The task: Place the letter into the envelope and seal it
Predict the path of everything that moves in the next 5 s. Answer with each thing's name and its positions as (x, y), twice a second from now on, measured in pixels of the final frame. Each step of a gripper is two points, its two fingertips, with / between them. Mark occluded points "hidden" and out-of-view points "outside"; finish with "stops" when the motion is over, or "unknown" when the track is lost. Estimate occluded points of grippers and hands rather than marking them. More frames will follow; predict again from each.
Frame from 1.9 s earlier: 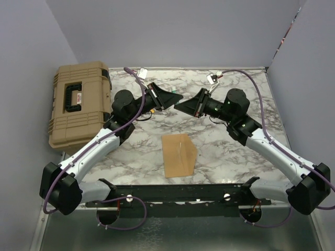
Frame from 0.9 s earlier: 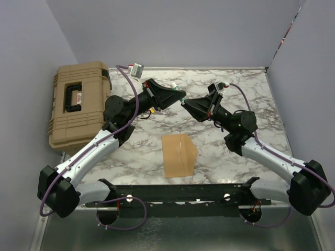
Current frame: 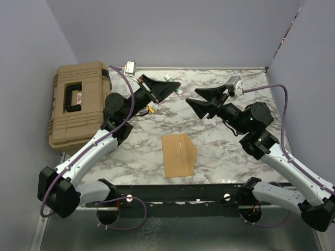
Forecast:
green and white glue stick: (173, 84) (174, 84) (173, 85) (175, 86) (182, 87) (186, 88) (188, 88) (187, 83) (188, 81) (185, 83) (183, 84)
robot's left gripper: (179, 83)/(180, 83) (180, 82)/(180, 82) (179, 84)/(179, 83) (181, 85)/(181, 85) (188, 86)/(189, 86) (197, 88)/(197, 89) (195, 87)/(196, 87) (194, 79)/(195, 79) (195, 80)/(195, 80) (192, 80)/(193, 80) (192, 86)/(192, 87)
robot's right gripper: (187, 98)/(195, 89) (173, 97)/(181, 88) (176, 89)/(177, 88) (179, 93)/(180, 91) (185, 95)/(185, 95) (193, 98)/(193, 98) (195, 95)/(190, 98) (191, 93)/(200, 84) (188, 91)/(194, 84) (189, 89)/(189, 88) (187, 96)/(187, 96)

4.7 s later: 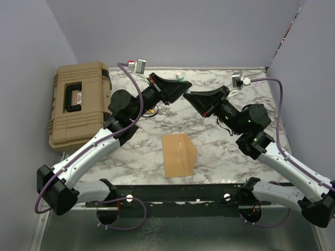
robot's left gripper: (190, 83)/(191, 83) (191, 86)/(192, 87) (190, 86)/(191, 87) (191, 83)/(192, 83) (192, 82)/(192, 82) (191, 82)/(192, 82) (191, 80)/(191, 80) (188, 81)/(188, 82) (187, 83)/(188, 83) (186, 80)/(186, 79) (185, 78)/(185, 78)
robot's right gripper: (186, 92)/(187, 92) (187, 96)/(187, 96) (196, 93)/(198, 86) (189, 94)/(199, 81) (187, 92)/(195, 80) (185, 95)/(193, 84) (186, 90)/(188, 88) (185, 92)/(185, 91) (184, 94)/(191, 85) (186, 92)/(196, 80) (183, 91)/(193, 78)

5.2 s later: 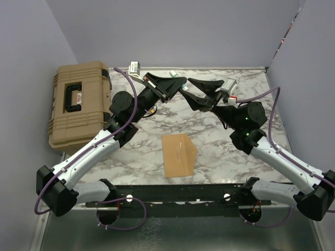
green and white glue stick: (178, 81) (182, 79) (185, 81) (179, 90) (178, 95) (178, 96) (178, 96) (177, 94) (177, 92) (177, 92) (187, 95)
robot's left gripper: (185, 78)/(185, 78) (184, 77)/(184, 75) (175, 79)/(177, 73) (179, 86)/(179, 83) (178, 90)/(178, 89) (177, 92)/(177, 92) (176, 91)/(176, 90) (176, 89)/(176, 89) (175, 89)/(175, 89) (175, 89)/(175, 89) (173, 101)/(174, 91)
robot's right gripper: (181, 88)/(188, 78) (183, 81)/(184, 80) (191, 84)/(192, 83) (183, 94)/(183, 93) (185, 96)/(185, 94) (179, 102)/(184, 88) (174, 99)/(179, 85) (174, 95)/(176, 88) (173, 93)/(175, 89) (173, 92)/(174, 89) (184, 83)/(186, 81)

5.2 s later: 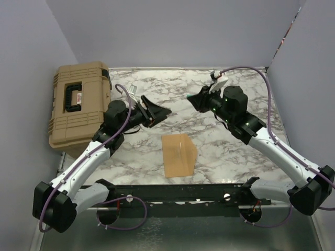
robot's left gripper: (168, 115)/(171, 110) (173, 160)/(173, 160) (172, 165)/(172, 165) stops
robot's right gripper: (189, 97)/(191, 97) (181, 146)/(183, 146) (178, 152)/(181, 152) (177, 151)/(180, 150) (175, 148)/(177, 147) (178, 156)/(180, 155) (179, 153)/(182, 152) (182, 150)/(184, 149) (181, 161)/(184, 160) (185, 155)/(188, 155) (185, 152)/(187, 151)

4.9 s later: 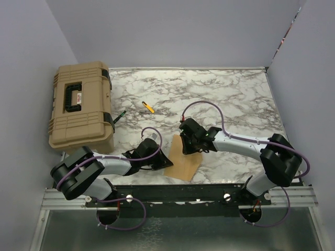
green and white glue stick: hidden (183, 159) (185, 153) (185, 150) (187, 154) (195, 139) (193, 120) (191, 109) (189, 107) (197, 115) (210, 129)
robot's left gripper: (172, 164)/(172, 164) (173, 164)/(173, 164) (174, 164)/(174, 164) (173, 164)/(173, 164) (174, 163)/(174, 163) (173, 158)/(175, 158) (170, 135)/(183, 131) (172, 114)/(177, 108) (183, 104)/(184, 99) (169, 118)/(175, 111) (166, 137)/(177, 131)
robot's right gripper: (185, 151)/(187, 151) (182, 158)/(185, 157) (184, 157)/(187, 157) (184, 151)/(186, 150) (185, 159)/(188, 158) (192, 137)/(194, 137) (193, 118)/(194, 119) (187, 107)/(187, 109) (186, 105)/(186, 106) (202, 112)/(201, 115) (208, 129)/(208, 131)

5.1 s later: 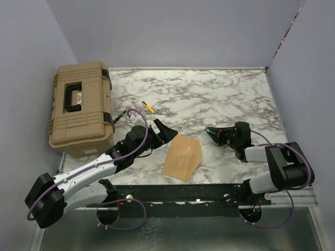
robot's left gripper: (166, 138)/(177, 132) (165, 140)/(177, 135) (165, 142)/(177, 138) (175, 149)/(176, 149) (177, 155)/(177, 155) (178, 155)/(178, 155) (178, 155)/(178, 155) (178, 155)/(178, 155) (181, 147)/(181, 147) (182, 143)/(182, 143) (183, 144)/(183, 144)
robot's right gripper: (208, 128)/(208, 131) (208, 128)/(208, 133) (211, 125)/(212, 135) (215, 144)/(215, 145) (207, 154)/(207, 155) (197, 153)/(198, 154) (190, 150)/(191, 150) (186, 153)/(187, 153) (184, 153)/(184, 153) stops

